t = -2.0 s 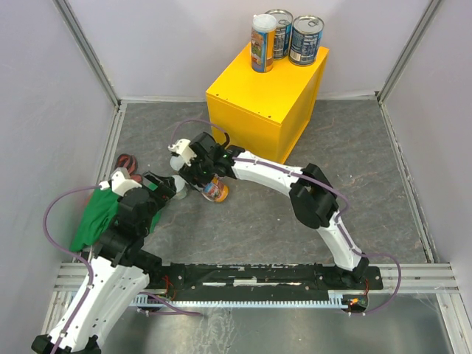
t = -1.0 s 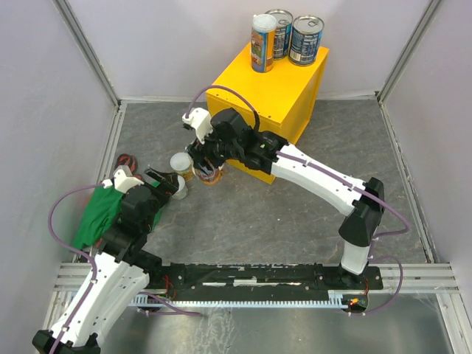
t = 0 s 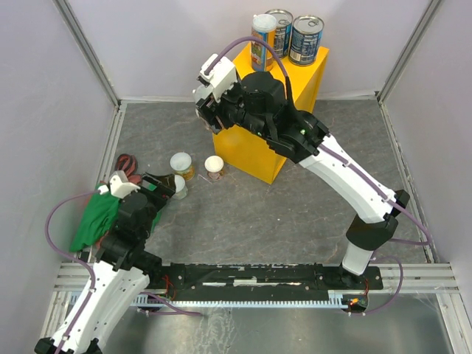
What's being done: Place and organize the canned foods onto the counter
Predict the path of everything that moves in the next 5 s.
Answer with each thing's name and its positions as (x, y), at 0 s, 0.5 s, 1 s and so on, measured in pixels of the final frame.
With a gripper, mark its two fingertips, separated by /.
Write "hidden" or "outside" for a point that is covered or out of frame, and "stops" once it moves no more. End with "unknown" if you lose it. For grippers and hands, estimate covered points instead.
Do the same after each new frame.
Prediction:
tall orange can with white lid: (211, 109) (237, 89) (266, 65) (279, 58) (283, 59) (287, 59) (290, 58) (292, 55) stops
robot's left gripper: (156, 190)/(171, 175) (159, 191)/(173, 176) (163, 188)/(177, 173) stops
robot's right gripper: (200, 111)/(217, 91) (217, 94)/(237, 75) (247, 64)/(272, 49) (265, 51)/(290, 41) (271, 52)/(296, 45) (273, 54)/(297, 48) (281, 48)/(305, 44) (281, 45)/(305, 42) (281, 45)/(306, 43) (277, 48)/(307, 45) (281, 42)/(311, 40)

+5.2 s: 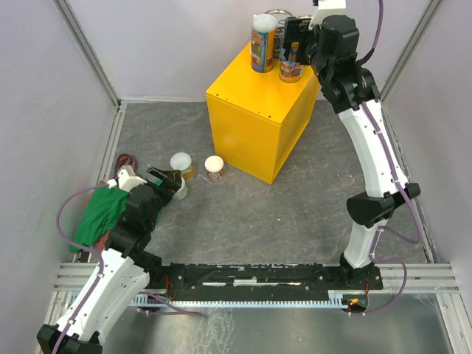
small white-lidded can with face label: (214, 167) (214, 167) (214, 167) hidden hidden hidden hidden hidden hidden hidden (202, 169)
robot's left gripper: (164, 186)/(178, 171) (164, 187)/(178, 171) (162, 188)/(176, 173) (160, 190)/(174, 175) (158, 193)/(172, 178) (159, 194)/(173, 179) (156, 192)/(172, 177) (156, 194)/(171, 178) (156, 194)/(171, 179) (157, 193)/(172, 177) (158, 191)/(174, 176)
robot's right gripper: (282, 41)/(313, 39) (235, 71)/(268, 57) (208, 165)/(231, 148) (209, 192)/(229, 178) (214, 190)/(234, 178) (207, 179)/(228, 168) (205, 174)/(225, 163) (207, 173)/(219, 165) (209, 181)/(221, 171) (209, 191)/(221, 178) (199, 179)/(211, 164)

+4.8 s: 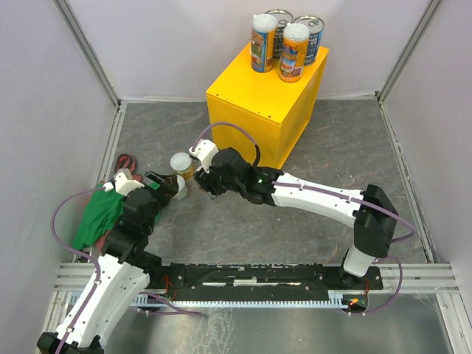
small white-lidded can with face label: (206, 179) (193, 146) (193, 116) (222, 91) (240, 84) (257, 82) (267, 83) (261, 78) (255, 74) (248, 69) (246, 68)
robot's right gripper: (203, 186)/(215, 171) (191, 154)/(205, 138) (191, 123)/(208, 106) (218, 94)/(238, 82) (233, 85)/(253, 76) (250, 82)/(270, 74) (261, 84)/(281, 78) (258, 82)/(278, 76) (248, 73)/(266, 67) (240, 70)/(259, 64) (237, 70)/(257, 63)

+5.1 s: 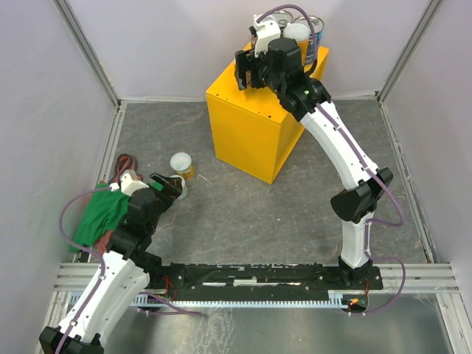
robot's left gripper: (164, 193)/(178, 179) (165, 192)/(179, 178) (165, 192)/(179, 177) (162, 193)/(176, 178) (157, 195)/(172, 179) (150, 194)/(166, 179) (144, 190)/(163, 176) stops
robot's right gripper: (236, 73)/(259, 65) (236, 82)/(262, 73) (237, 96)/(263, 85) (209, 156)/(230, 139) (193, 190)/(210, 175) (178, 193)/(195, 179) (173, 193)/(189, 178) (167, 193)/(184, 177) (171, 194)/(182, 182) (184, 202)/(195, 188) (191, 194)/(204, 177)

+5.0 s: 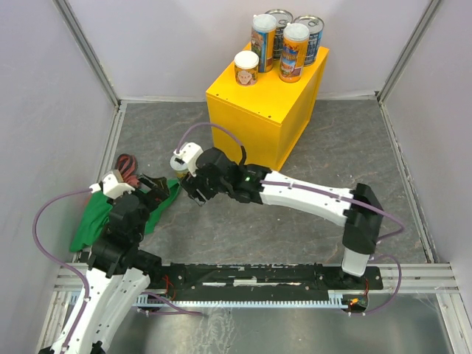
small pale green can: hidden (212, 133) hidden hidden hidden hidden (276, 80) stops
robot's left gripper: (144, 192)/(163, 178) (143, 190)/(163, 176) (145, 190)/(164, 177) (147, 191)/(166, 177) (148, 191)/(167, 177) (148, 191)/(167, 177) (148, 191)/(167, 177) (149, 191)/(168, 177) (152, 188)/(171, 175) (163, 188)/(183, 176) (169, 193)/(189, 183)
robot's right gripper: (191, 194)/(204, 178) (199, 151)/(217, 132) (241, 93)/(265, 80) (264, 78)/(287, 69) (263, 83)/(285, 76) (264, 84)/(286, 77) (267, 83)/(289, 78) (265, 79)/(291, 75) (264, 82)/(290, 77) (272, 78)/(299, 74) (271, 83)/(299, 78)

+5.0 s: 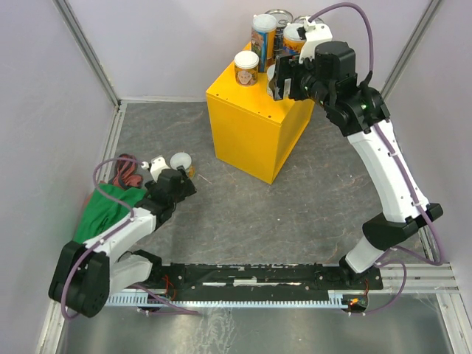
small yellow-orange can with clear lid: (182, 166) (182, 166) hidden hidden hidden hidden hidden (186, 170) (195, 164) (208, 146) (212, 116)
robot's left gripper: (169, 193)/(190, 183) (176, 186)/(198, 178) (175, 178)/(198, 170) (173, 173)/(195, 165) (168, 167)/(189, 158) (168, 163)/(189, 155) (171, 161)/(189, 154) (173, 162)/(193, 157) (181, 157)/(201, 159) (196, 127)/(216, 135) (207, 91)/(228, 104)
robot's right gripper: (271, 83)/(299, 78) (268, 90)/(294, 85) (265, 92)/(291, 86) (263, 92)/(289, 86) (260, 92)/(285, 87) (259, 92)/(284, 87) (259, 93)/(284, 87) (263, 95)/(288, 89) (273, 108)/(298, 103) (284, 109)/(311, 106) (286, 107)/(313, 105)

